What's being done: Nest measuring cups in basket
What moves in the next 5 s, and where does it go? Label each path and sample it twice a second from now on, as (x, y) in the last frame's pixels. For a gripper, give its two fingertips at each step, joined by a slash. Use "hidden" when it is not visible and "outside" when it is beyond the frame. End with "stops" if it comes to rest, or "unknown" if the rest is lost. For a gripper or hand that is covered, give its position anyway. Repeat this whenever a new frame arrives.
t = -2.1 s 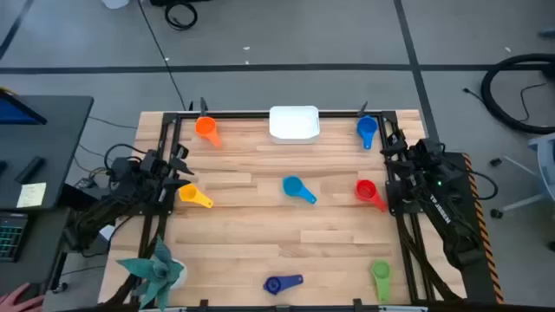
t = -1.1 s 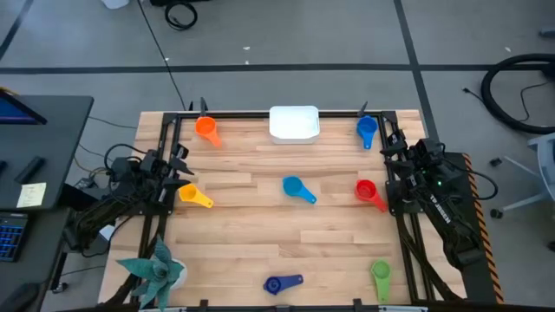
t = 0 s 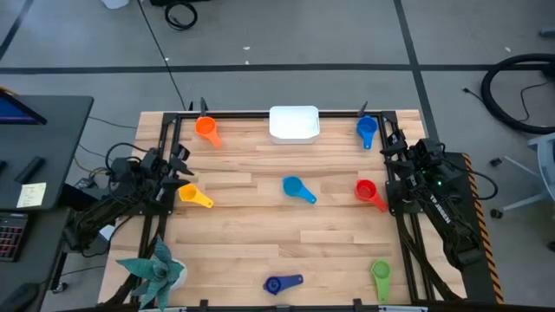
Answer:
robot's left gripper: (194, 174)/(190, 181) (195, 173)/(191, 180) (194, 147)/(195, 153) (205, 137)/(205, 137) (208, 132)/(208, 132) (207, 134)/(209, 135) (205, 135)/(211, 137) (217, 128)/(224, 129) (211, 115)/(219, 114) (212, 120)/(219, 118) (211, 124)/(218, 123)

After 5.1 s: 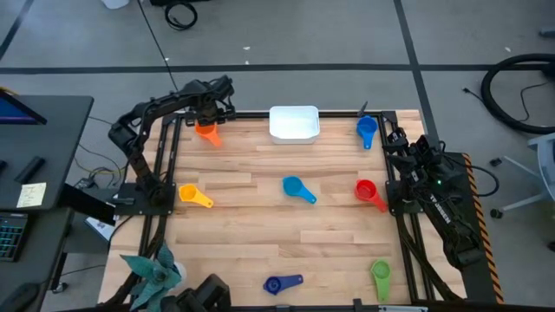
orange measuring cup: (207, 130) (207, 130) (207, 130) (208, 131) (207, 133) (210, 141) (218, 153) (228, 164) stops
robot's left gripper: (210, 124)/(217, 123) (209, 124)/(216, 122) (209, 125)/(216, 123) (212, 133)/(219, 131) (213, 132)/(217, 132) (220, 142)/(221, 142) (231, 163)/(231, 163) (235, 168)/(237, 170) (239, 168)/(242, 172) (232, 165)/(236, 169) (229, 145)/(234, 149)

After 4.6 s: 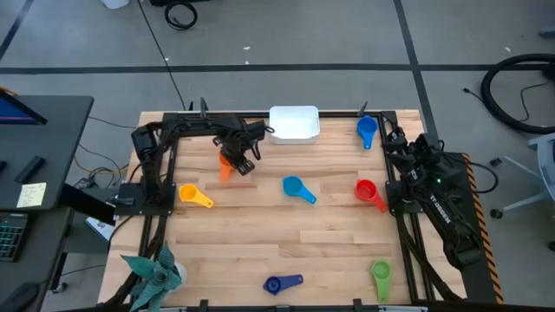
robot's left gripper: (231, 160)/(235, 165) (230, 141)/(235, 144) (228, 118)/(230, 122) (213, 120)/(215, 125) (211, 122)/(213, 127) stops
robot's right gripper: (385, 153)/(381, 144) (386, 145)/(383, 136) (392, 101)/(395, 95) (372, 86)/(375, 82) (357, 105)/(363, 101) (349, 113)/(357, 110) (358, 125)/(366, 122) (357, 130)/(365, 127) (355, 132)/(362, 130) (357, 132)/(357, 132) (355, 134)/(356, 134)

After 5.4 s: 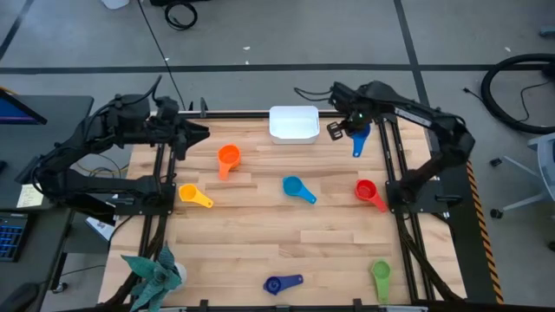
royal blue measuring cup: (358, 133) (311, 146) (292, 135) (291, 134) (289, 133) (284, 130) (282, 129) (282, 128) (277, 129) (269, 130) (250, 128)
robot's left gripper: (208, 129)/(210, 134) (205, 131)/(207, 136) (235, 152)/(238, 156) (278, 164)/(281, 171) (283, 156)/(286, 164) (285, 147)/(288, 154) (284, 145)/(288, 151) (286, 151)/(286, 151) (282, 155)/(282, 155) (268, 156)/(268, 156) (251, 160)/(251, 160)
robot's right gripper: (347, 135)/(348, 135) (301, 146)/(302, 146) (284, 138)/(285, 138) (284, 137)/(284, 137) (282, 136)/(283, 135) (278, 134)/(278, 133) (274, 134)/(275, 133) (276, 135)/(276, 134) (273, 139)/(274, 137) (273, 148)/(274, 144) (288, 145)/(288, 141)

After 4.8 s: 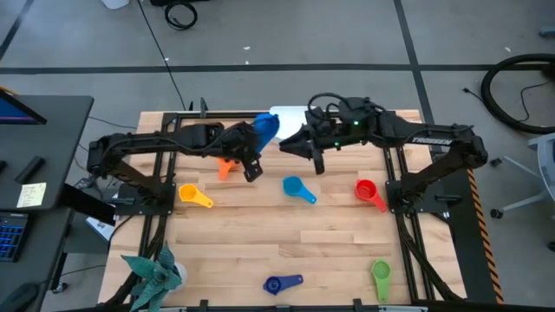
orange measuring cup: (228, 159) (228, 159) (228, 159) (228, 159) (228, 159) (228, 159) (228, 159) (228, 160) (228, 165) (231, 168) (234, 172)
royal blue measuring cup: (265, 130) (229, 124) (208, 118) (225, 135) (225, 148) (221, 152) (219, 151) (221, 152) (227, 159) (230, 164) (233, 168)
robot's left gripper: (260, 157)/(260, 157) (231, 158)/(231, 158) (216, 151)/(216, 151) (234, 167)/(234, 167) (235, 173)/(235, 173) (232, 175)/(232, 175) (231, 173)/(231, 173) (233, 177)/(233, 177) (235, 183)/(235, 183) (239, 181)/(239, 181) (237, 187)/(237, 187)
robot's right gripper: (280, 147)/(279, 143) (295, 148)/(294, 144) (295, 153)/(294, 148) (295, 153)/(294, 148) (295, 151)/(294, 147) (294, 146)/(294, 141) (294, 146)/(294, 141) (293, 143)/(293, 139) stops

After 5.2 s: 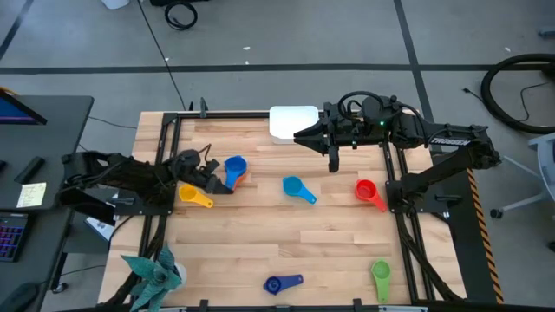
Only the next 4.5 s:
robot's left gripper: (234, 193)/(234, 193) (232, 195)/(232, 195) (232, 197)/(233, 196) (230, 198)/(230, 198) (229, 198)/(230, 198) (228, 200)/(228, 200) (226, 200)/(226, 201) (227, 195)/(227, 197) (220, 179)/(220, 181) (183, 156)/(182, 158)
robot's right gripper: (293, 141)/(293, 136) (293, 141)/(293, 137) (293, 141)/(293, 137) (293, 141)/(293, 137) (293, 141)/(293, 137) (293, 141)/(293, 137) (293, 141)/(293, 137) (293, 140)/(293, 136) (296, 146)/(296, 142) (326, 156)/(325, 153)

